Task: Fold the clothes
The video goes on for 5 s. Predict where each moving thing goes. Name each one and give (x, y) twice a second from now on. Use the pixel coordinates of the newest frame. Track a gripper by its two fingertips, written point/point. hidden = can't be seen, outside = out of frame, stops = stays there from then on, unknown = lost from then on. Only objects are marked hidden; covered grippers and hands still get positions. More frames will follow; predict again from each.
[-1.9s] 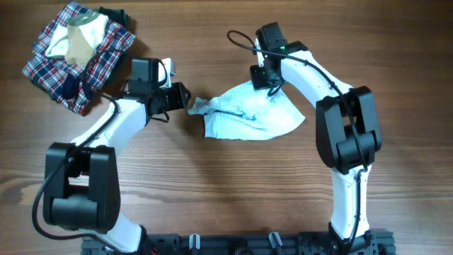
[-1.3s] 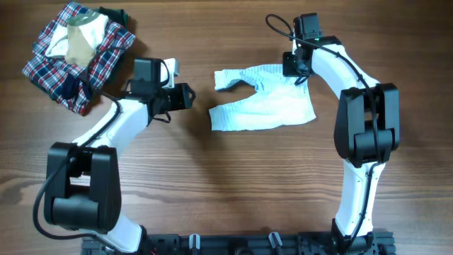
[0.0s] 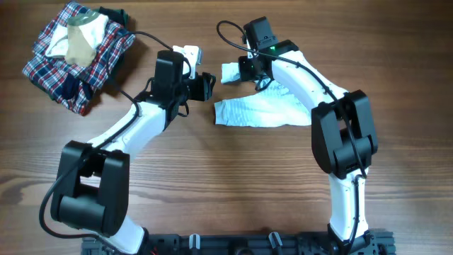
robot's left gripper: (198, 77)/(214, 79) (198, 77)/(214, 79) (196, 77)/(213, 79) (196, 77)/(213, 79) (197, 76)/(215, 79) (218, 69)/(236, 75) (225, 66)/(232, 68) (232, 69)/(232, 69) (231, 77)/(231, 77) (212, 70)/(213, 70) (219, 58)/(219, 58)
robot's right gripper: (249, 71)/(249, 71) (250, 86)/(250, 86) (241, 55)/(241, 55) (243, 73)/(244, 73) (242, 80)/(242, 80) (254, 58)/(261, 58) (311, 57)/(329, 64) (316, 65)/(331, 71) stops

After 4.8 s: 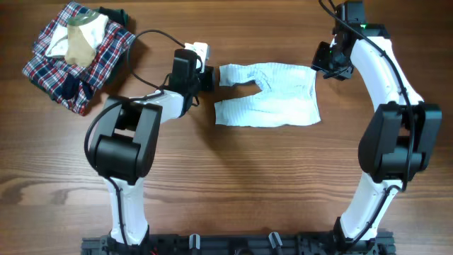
light blue striped baby pants: (275, 97) (275, 97) (275, 97) (272, 96) (267, 95) (263, 93) stops
robot's left gripper: (211, 69)/(211, 69) (230, 65)/(231, 65) (233, 76)/(234, 77) (225, 74)/(227, 74) (214, 68)/(230, 73) (209, 52)/(232, 59) (185, 44)/(209, 48) (191, 51)/(213, 55) (199, 60)/(221, 64) (204, 62)/(216, 64) (210, 63)/(210, 63)
robot's right gripper: (315, 67)/(329, 73) (315, 67)/(328, 72) (314, 67)/(327, 73) (314, 69)/(327, 74) (311, 67)/(328, 74) (290, 44)/(316, 52) (276, 48)/(304, 53) (277, 52)/(305, 57) (278, 59)/(305, 64) (279, 63)/(298, 66) (285, 64)/(292, 65)

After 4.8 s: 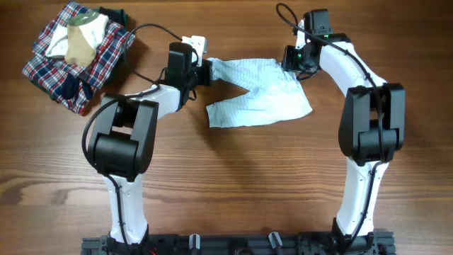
robot's left gripper: (208, 63)/(212, 64) (210, 63)/(210, 63) (210, 63)/(210, 63) (208, 60)/(208, 60) (195, 57)/(222, 62) (199, 57)/(226, 63) (204, 60)/(225, 65) (215, 64)/(215, 65) (215, 64)/(215, 64) (220, 67)/(220, 67) (217, 74)/(217, 74)
robot's right gripper: (283, 64)/(293, 66) (289, 65)/(290, 65) (290, 66)/(291, 66) (293, 64)/(293, 64) (294, 66)/(294, 66) (294, 67)/(294, 67) (294, 67)/(294, 67) (294, 67)/(294, 67) (294, 67)/(294, 67) (297, 63)/(297, 63) (298, 71)/(298, 71)

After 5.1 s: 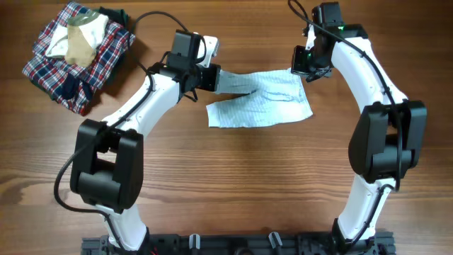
light blue striped baby pants: (263, 99) (263, 98) (264, 95) (264, 91) (265, 91) (267, 95) (264, 99) (263, 95) (263, 86) stops
robot's left gripper: (217, 75)/(217, 75) (217, 73)/(217, 73) (214, 66)/(214, 66) (214, 67)/(214, 67) (217, 59)/(217, 59) (219, 69)/(219, 69) (224, 81)/(225, 81) (215, 60)/(215, 60) (212, 59)/(212, 59) (210, 58)/(216, 60) (199, 71)/(216, 75)
robot's right gripper: (298, 72)/(298, 72) (297, 69)/(298, 69) (298, 59)/(299, 59) (302, 61)/(302, 61) (302, 58)/(302, 58) (307, 63)/(307, 63) (305, 81)/(306, 81) (303, 61)/(304, 61) (303, 51)/(303, 51) (296, 54)/(303, 55) (295, 72)/(318, 77)

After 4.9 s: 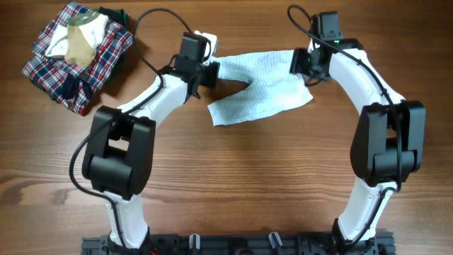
robot's left gripper: (202, 64)/(217, 68) (200, 96)/(219, 97) (201, 118)/(219, 115) (203, 120)/(220, 116) (204, 121)/(221, 118) (207, 118)/(223, 115) (215, 117)/(216, 116) (208, 116)/(224, 112) (207, 115)/(224, 113) (210, 115)/(223, 115) (218, 115)/(219, 115)
robot's right gripper: (294, 67)/(314, 71) (297, 87)/(326, 88) (297, 87)/(323, 85) (293, 96)/(316, 94) (291, 97)/(315, 95) (290, 100)/(312, 97) (299, 100)/(303, 100) stops

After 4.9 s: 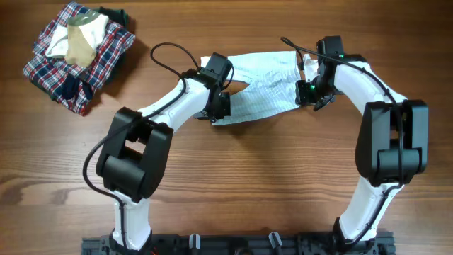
light blue striped baby pants: (258, 85) (257, 92) (256, 101) (254, 92) (253, 82) (249, 87) (250, 88) (252, 87) stops
robot's left gripper: (217, 115)/(219, 115) (214, 125)/(214, 125) (209, 134)/(209, 134) (215, 104)/(215, 104) (203, 84)/(206, 84) (202, 84)/(208, 83) (205, 89)/(212, 89) (212, 98)/(219, 97) (228, 114)/(233, 115) (229, 111)/(249, 114) (211, 105)/(230, 100)
robot's right gripper: (298, 102)/(303, 102) (301, 110)/(301, 110) (304, 115)/(304, 115) (302, 95)/(303, 95) (299, 87)/(299, 87) (290, 83)/(290, 83) (285, 76)/(289, 77) (272, 60)/(295, 71) (269, 46)/(288, 56) (295, 48)/(312, 62) (294, 53)/(311, 67)

